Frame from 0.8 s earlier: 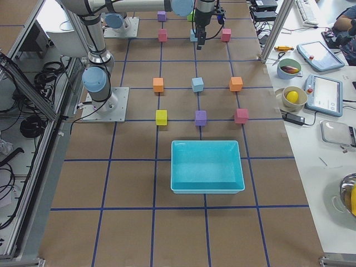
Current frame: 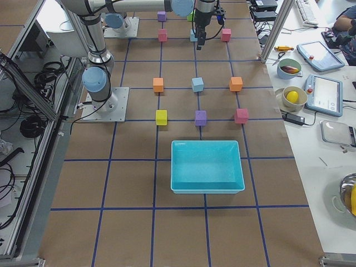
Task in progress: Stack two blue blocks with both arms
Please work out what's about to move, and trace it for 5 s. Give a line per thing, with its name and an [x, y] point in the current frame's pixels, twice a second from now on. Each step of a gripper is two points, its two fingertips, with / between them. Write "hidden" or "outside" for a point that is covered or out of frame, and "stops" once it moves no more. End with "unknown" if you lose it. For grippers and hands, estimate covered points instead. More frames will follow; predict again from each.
light blue block: [197, 85] [197, 85] [197, 85] [197, 85] [198, 85] [198, 85] [200, 79] [204, 68] [208, 56] [205, 57] [203, 57]
light blue block: [194, 36] hidden hidden hidden hidden hidden [194, 36] [194, 36] [194, 36] [197, 31] [199, 28]
right gripper: [199, 50]/[201, 44] [200, 60]/[202, 54] [201, 71]/[203, 65] [202, 82]/[204, 75] [201, 84]/[202, 78] [199, 87]/[200, 80] [200, 83]/[200, 77] [203, 71]/[204, 65] [207, 59]/[208, 53] [204, 59]/[206, 54] [203, 59]/[205, 54]
left gripper: outside outside outside [196, 16]/[196, 11] [196, 23]/[196, 18] [195, 32]/[195, 26] [195, 36]/[195, 31] [195, 37]/[195, 32] [194, 37]/[194, 33] [197, 33]/[197, 28] [200, 29]/[200, 25]

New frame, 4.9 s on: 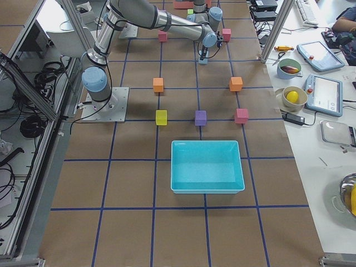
light blue block: [199, 28] hidden hidden hidden hidden hidden [205, 49] stops
right gripper: [202, 60]/[204, 55] [204, 58]/[207, 53] [207, 57]/[209, 51] [210, 55]/[212, 49] [205, 55]/[208, 49] [200, 54]/[203, 48] [196, 54]/[199, 47] [193, 53]/[195, 47] stops
left gripper: [199, 29]/[199, 25] [202, 29]/[202, 24] [205, 28]/[205, 24] [208, 28]/[207, 23] [208, 36]/[206, 32] [206, 46]/[205, 41] [206, 52]/[204, 46] [206, 53]/[204, 46] [207, 48]/[205, 41] [205, 39]/[203, 33] [202, 30]/[201, 24]

